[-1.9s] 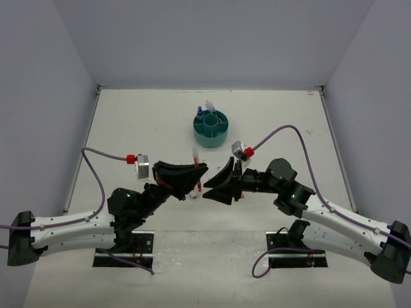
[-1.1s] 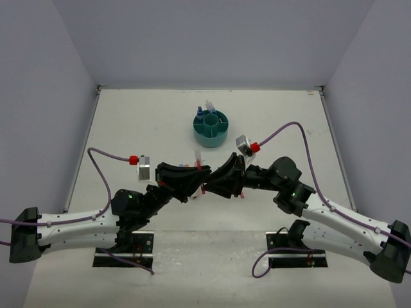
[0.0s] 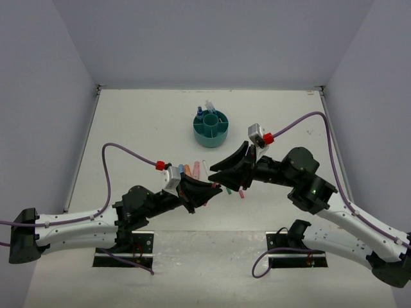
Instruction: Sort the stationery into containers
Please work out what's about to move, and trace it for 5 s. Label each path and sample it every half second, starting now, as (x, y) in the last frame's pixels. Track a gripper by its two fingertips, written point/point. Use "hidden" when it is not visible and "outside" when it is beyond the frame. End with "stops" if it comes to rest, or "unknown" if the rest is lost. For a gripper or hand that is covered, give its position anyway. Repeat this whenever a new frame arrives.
red pen with clear cap: (213, 186) (213, 186) (214, 184) (214, 184) (214, 184) (212, 181) (213, 167) (217, 143) (220, 119) (220, 108) (216, 110)
robot's left gripper: (221, 187)/(221, 187) (221, 185)/(221, 186) (222, 183)/(224, 190) (223, 185)/(223, 186) (223, 185)/(223, 186) (220, 181)/(221, 182) (211, 164)/(222, 184) (186, 159)/(205, 171) (165, 164)/(186, 173) (163, 166)/(183, 175) (158, 170)/(180, 175)
robot's right gripper: (209, 176)/(210, 168) (209, 174)/(210, 171) (211, 169)/(212, 167) (212, 169)/(212, 167) (211, 169)/(212, 167) (206, 168)/(206, 167) (207, 160)/(208, 159) (225, 123)/(227, 122) (223, 85)/(224, 85) (218, 92)/(220, 91) (215, 97)/(224, 94)

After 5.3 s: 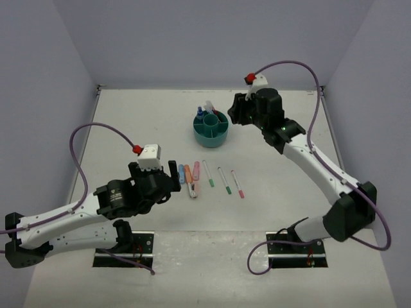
white marker with pink cap: (238, 184) (238, 184) (236, 184) (229, 175) (222, 171) (220, 172) (210, 143) (207, 117) (210, 114) hidden hidden
robot's left gripper: (152, 174)/(177, 173) (160, 168)/(185, 169) (175, 175)/(198, 180) (181, 168)/(204, 171) (208, 159)/(225, 167) (223, 159)/(227, 162) (213, 138)/(215, 139) (202, 101)/(203, 102) (209, 101)/(211, 101) (204, 105)/(217, 106) (188, 101)/(213, 100)
robot's right gripper: (229, 113)/(238, 111) (238, 181)/(245, 179) (236, 186)/(238, 185) (234, 174)/(235, 174) (220, 173)/(221, 172) (220, 176)/(221, 174) (232, 159)/(250, 151) (245, 153)/(266, 154) (244, 154)/(265, 154) (240, 156)/(261, 155) (224, 167)/(234, 164)

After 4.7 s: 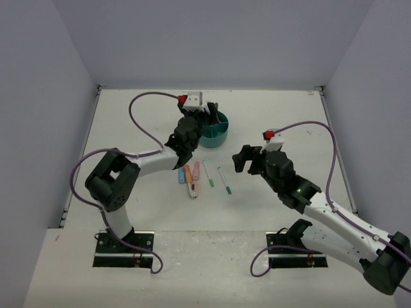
white marker with dark green cap: (224, 180) (224, 180) (224, 179) (225, 178) (218, 169) (216, 159) (208, 122) (206, 110) (209, 117) (211, 124) (211, 124)
robot's left gripper: (198, 102)/(217, 103) (176, 122)/(199, 121) (176, 148)/(197, 150) (184, 158)/(204, 162) (212, 156)/(221, 170) (222, 163)/(223, 164) (214, 112)/(215, 112) (206, 101)/(208, 101) (204, 109)/(213, 111) (171, 94)/(191, 94) (156, 140)/(177, 140)
robot's right gripper: (233, 156)/(255, 154) (228, 180)/(236, 178) (226, 187)/(231, 185) (228, 184)/(229, 183) (217, 173)/(218, 171) (219, 176)/(220, 174) (234, 160)/(254, 154) (231, 161)/(252, 156) (227, 165)/(247, 159) (216, 165)/(226, 162) (208, 176)/(215, 173)

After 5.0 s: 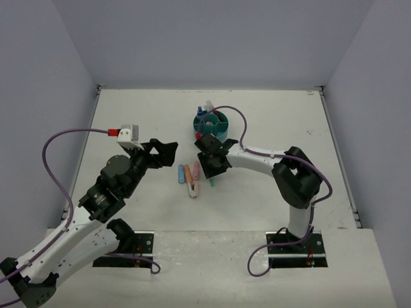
white marker with light green cap: (208, 173) (211, 173) (215, 168) (217, 164) (220, 159) (219, 137) (213, 109) (211, 114) (211, 117) stops
robot's left gripper: (154, 142)/(176, 142) (156, 151)/(178, 152) (190, 154)/(203, 163) (210, 145)/(216, 154) (224, 146)/(224, 147) (222, 95)/(223, 95) (213, 93)/(213, 93) (205, 104)/(214, 106) (173, 93)/(194, 88) (146, 148)/(167, 143) (147, 155)/(170, 155)
robot's right gripper: (208, 177)/(215, 174) (212, 178)/(214, 177) (216, 173)/(218, 172) (218, 169)/(219, 167) (220, 170)/(221, 168) (236, 154)/(258, 150) (243, 153)/(265, 152) (242, 155)/(264, 153) (236, 158)/(257, 156) (199, 178)/(220, 172) (189, 191)/(203, 186)

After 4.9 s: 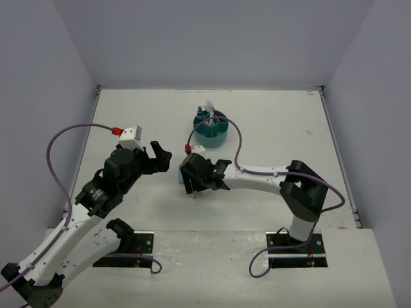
small pink and white stapler: (193, 189) hidden hidden (215, 171) (221, 169) (222, 167) (224, 154) (224, 127) (223, 129) (220, 131) (218, 133)
robot's left gripper: (148, 154)/(170, 153) (147, 157)/(169, 157) (156, 164)/(177, 164) (188, 167)/(200, 169) (216, 161)/(220, 162) (223, 163)/(227, 164) (227, 137)/(232, 140) (225, 117)/(229, 121) (226, 121)/(229, 126) (222, 122)/(226, 126) (220, 121)/(226, 127)
robot's right gripper: (188, 188)/(204, 183) (192, 193)/(202, 190) (194, 193)/(201, 190) (212, 178)/(218, 175) (217, 176)/(223, 173) (218, 175)/(225, 172) (224, 172)/(247, 165) (265, 162)/(288, 167) (260, 164)/(284, 168) (258, 165)/(282, 168) (256, 166)/(281, 168)

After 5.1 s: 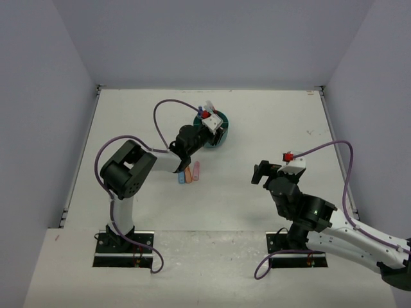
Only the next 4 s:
short pink highlighter: (196, 171) (196, 171) (196, 171) (196, 171) (196, 171) hidden (200, 169) (199, 161) (203, 135)
robot's left gripper: (219, 121)/(227, 128) (218, 120)/(232, 133) (174, 137)/(195, 135) (133, 157)/(157, 154) (136, 163)/(160, 161) (147, 164)/(169, 162) (193, 168)/(205, 169) (202, 164)/(203, 164) (201, 115)/(203, 114)
robot's right gripper: (256, 165)/(280, 168) (253, 165)/(277, 167) (223, 164)/(245, 164) (191, 172)/(205, 170) (193, 174)/(204, 172) (204, 177)/(209, 176) (200, 175)/(204, 172) (197, 175)/(203, 170) (228, 161)/(252, 159)

